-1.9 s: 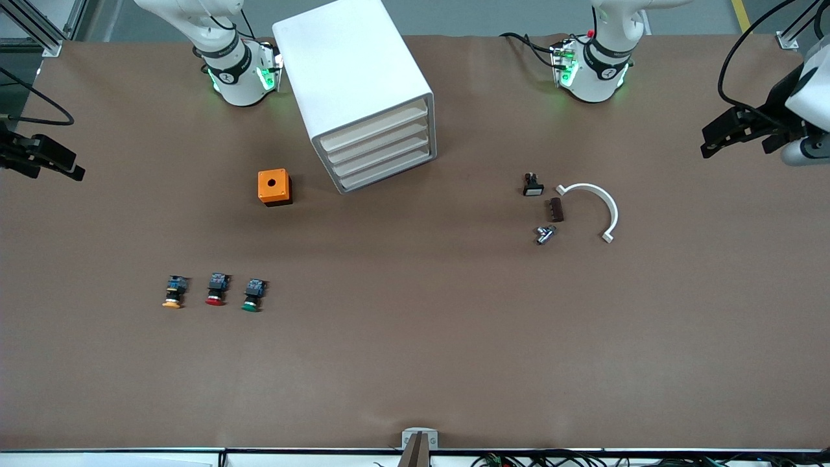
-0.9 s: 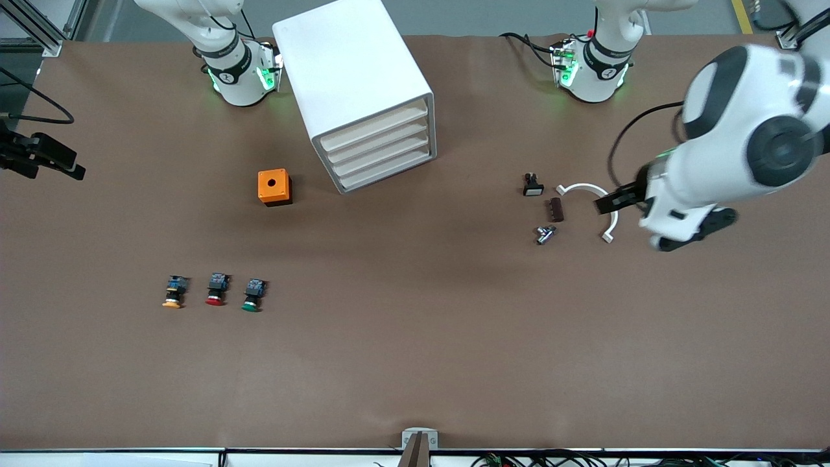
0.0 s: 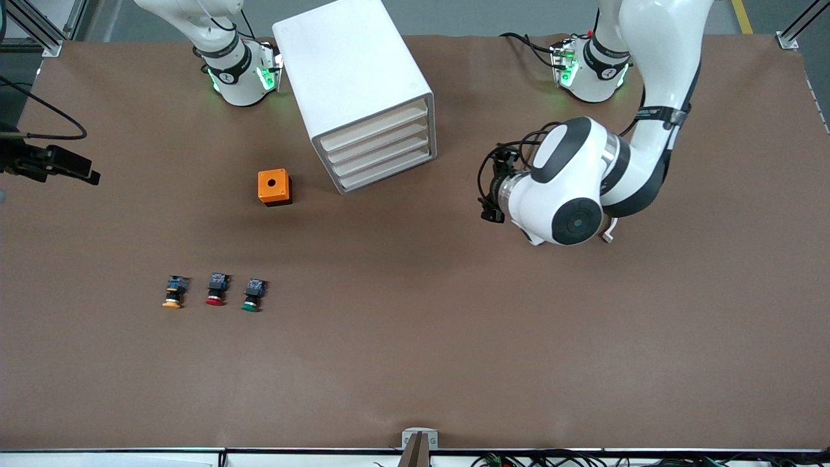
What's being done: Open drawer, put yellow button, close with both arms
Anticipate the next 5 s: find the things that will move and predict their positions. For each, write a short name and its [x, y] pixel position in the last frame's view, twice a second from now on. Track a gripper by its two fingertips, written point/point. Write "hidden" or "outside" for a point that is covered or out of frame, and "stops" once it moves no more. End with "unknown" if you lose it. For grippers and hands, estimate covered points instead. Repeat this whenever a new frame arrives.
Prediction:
yellow push button: [175, 292] [175, 292] [175, 292] [175, 292] [175, 292] [175, 292] [174, 294] [175, 294] [178, 283] [184, 263] [211, 221]
white cabinet drawer: [359, 88] [359, 88] [359, 88] [359, 88] [359, 88] [376, 127] [383, 143] stops
robot's left gripper: [481, 198]/[490, 158] [437, 173]/[432, 139] [408, 148]/[401, 126] [396, 130]/[391, 113] [393, 125]/[391, 120] [415, 169]/[414, 165] [422, 190]/[416, 168] [466, 233]/[457, 198] [490, 237]/[487, 197] [493, 241]/[503, 202] [498, 254]/[521, 220]
robot's right gripper: [48, 177]/[97, 180] [88, 218]/[128, 222] [132, 254]/[165, 260] [162, 265]/[192, 271] [167, 271]/[197, 276] [165, 277]/[195, 282] [176, 280]/[187, 281] [175, 281]/[186, 282] [176, 271]/[188, 272] [188, 245]/[199, 248] [223, 198]/[235, 206]

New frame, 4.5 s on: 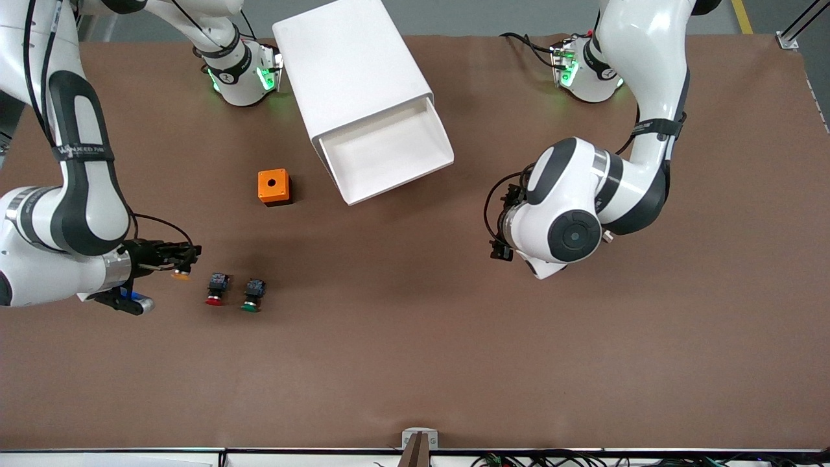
yellow push button: [183, 265] [208, 222] [262, 186] [326, 171] [378, 160] [387, 167] [391, 171] [392, 171] [392, 171] [385, 162] hidden
white cabinet drawer: [383, 143] [383, 143] [383, 143] [383, 143] [383, 143] [383, 143] [383, 143] [383, 143] [383, 143] [375, 130] [360, 89]
robot's left gripper: [493, 240]/[503, 201] [499, 254]/[520, 219] [511, 262]/[541, 234] [535, 269]/[571, 249] [541, 265]/[582, 252] [524, 255]/[565, 245] [509, 252]/[550, 244] [462, 238]/[501, 230] [417, 210]/[454, 198] [387, 179]/[422, 165] [370, 153]/[404, 139]
robot's right gripper: [187, 246]/[199, 250] [220, 200]/[233, 208] [275, 166]/[285, 178] [355, 152]/[362, 165] [394, 148]/[399, 160] [402, 158]/[406, 170] [402, 158]/[408, 174] [359, 164]/[374, 198] [248, 181]/[276, 210] [160, 200]/[197, 214] [100, 180]/[145, 188]

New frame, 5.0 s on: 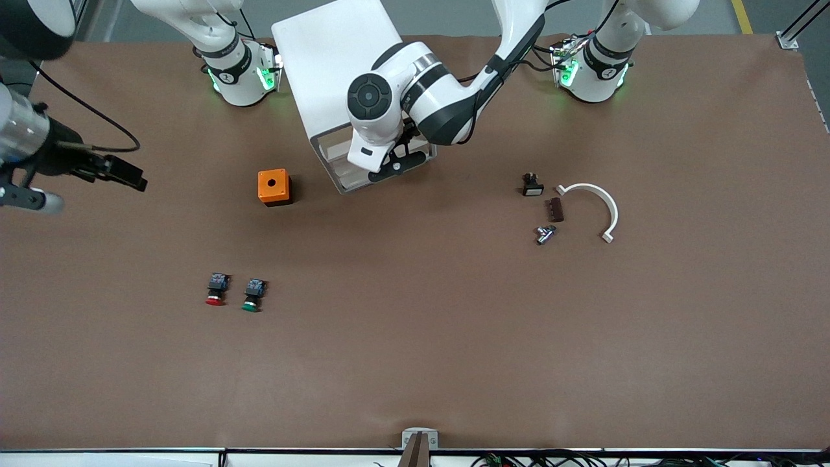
robot's left gripper: [370, 153]/[404, 139] [366, 150]/[399, 135] [368, 157]/[401, 141] [414, 208]/[448, 186] [471, 244]/[507, 220] [506, 252]/[545, 227] [514, 248]/[552, 223] [585, 252]/[627, 226] [676, 204]/[727, 183] [741, 157]/[801, 144] [713, 130]/[770, 123]
robot's right gripper: [99, 179]/[145, 188] [85, 162]/[132, 169] [82, 165]/[129, 173] [77, 170]/[123, 178] stops

